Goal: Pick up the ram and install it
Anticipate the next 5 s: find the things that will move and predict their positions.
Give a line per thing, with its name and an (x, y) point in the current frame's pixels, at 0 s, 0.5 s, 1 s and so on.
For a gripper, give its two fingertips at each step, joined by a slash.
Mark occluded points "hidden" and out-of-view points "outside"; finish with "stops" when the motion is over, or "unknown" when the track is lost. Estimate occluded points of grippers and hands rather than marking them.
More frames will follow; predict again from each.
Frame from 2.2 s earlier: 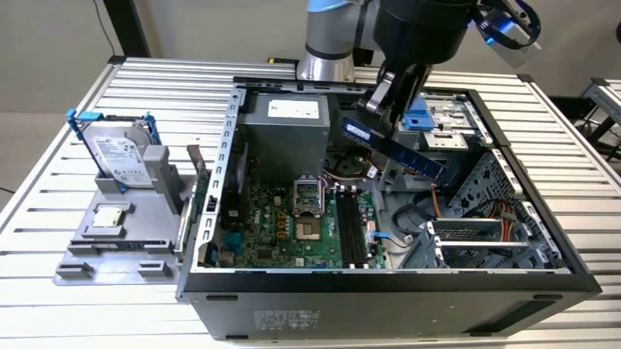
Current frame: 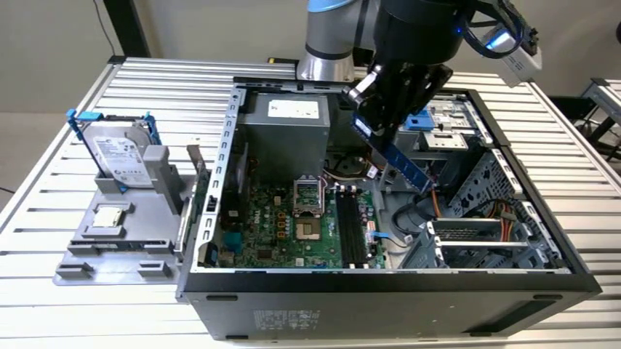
blue RAM stick: (391, 154) (391, 155) (390, 157) (389, 157) (388, 159) (387, 159) (387, 160) (393, 161) (399, 163) stops
gripper: (379, 144)/(379, 144) (379, 144)/(379, 144) (379, 144)/(379, 144) (380, 145)/(380, 145) (380, 145)/(380, 145) (380, 145)/(380, 145) (380, 145)/(380, 145) (382, 145)/(382, 145) (391, 146)/(391, 146) (398, 147)/(398, 147) (400, 148)/(400, 148)

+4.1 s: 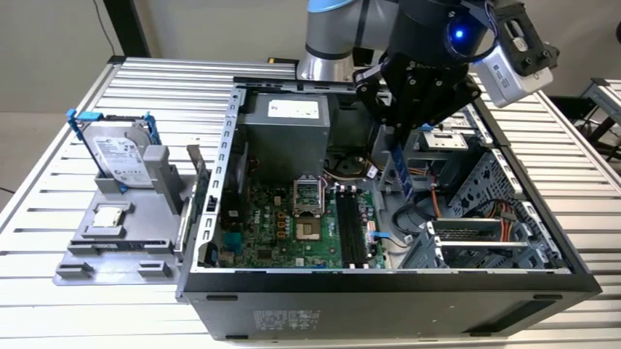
blue RAM stick: (400, 163) (401, 164) (402, 166) (404, 168) (403, 168) (403, 169) (403, 169) (403, 170) (399, 173) (396, 175) (393, 179)
gripper: (392, 146)/(392, 146) (399, 147)/(399, 147) (400, 148)/(400, 148) (398, 150)/(398, 150) (398, 150)/(398, 150) (398, 150)/(398, 150) (398, 150)/(398, 150) (397, 152)/(397, 152) (394, 156)/(394, 156) (391, 158)/(391, 158) (389, 160)/(389, 160)

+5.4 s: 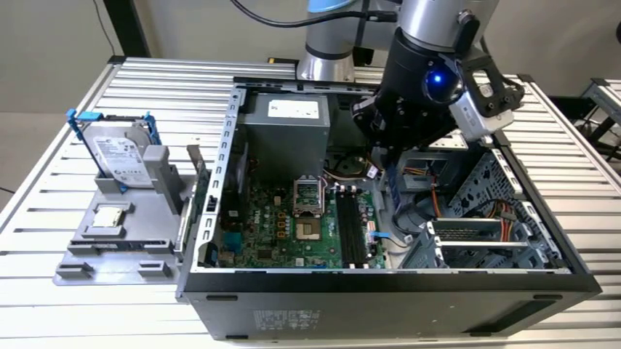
blue RAM stick: (391, 181) (388, 185) (385, 188) (381, 192) (380, 195) (378, 197) (377, 200) (375, 203) (373, 205) stops
gripper: (387, 164)/(387, 164) (385, 168)/(385, 168) (381, 171)/(381, 171) (378, 174)/(378, 174) (376, 176)/(376, 176) (375, 179)/(375, 179) (374, 183)/(374, 183) (373, 187)/(373, 187) (371, 191)/(371, 191) (370, 194)/(370, 194) (370, 196)/(370, 196)

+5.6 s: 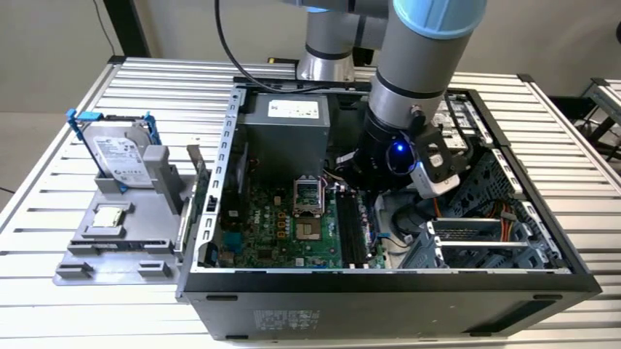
gripper: (368, 201)/(368, 201) (365, 204)/(365, 204) (365, 207)/(365, 207) (364, 209)/(364, 209) (361, 210)/(361, 210) stops

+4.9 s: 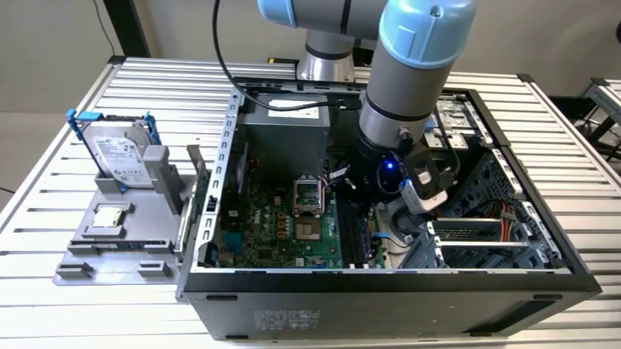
gripper: (360, 213)/(360, 213) (360, 213)/(360, 213) (360, 214)/(360, 214) (359, 215)/(359, 215) (359, 215)/(359, 215) (387, 212)/(335, 210) (388, 207)/(336, 206) (390, 202)/(337, 200) (384, 203)/(343, 201) (362, 206)/(362, 206) (362, 206)/(362, 206)

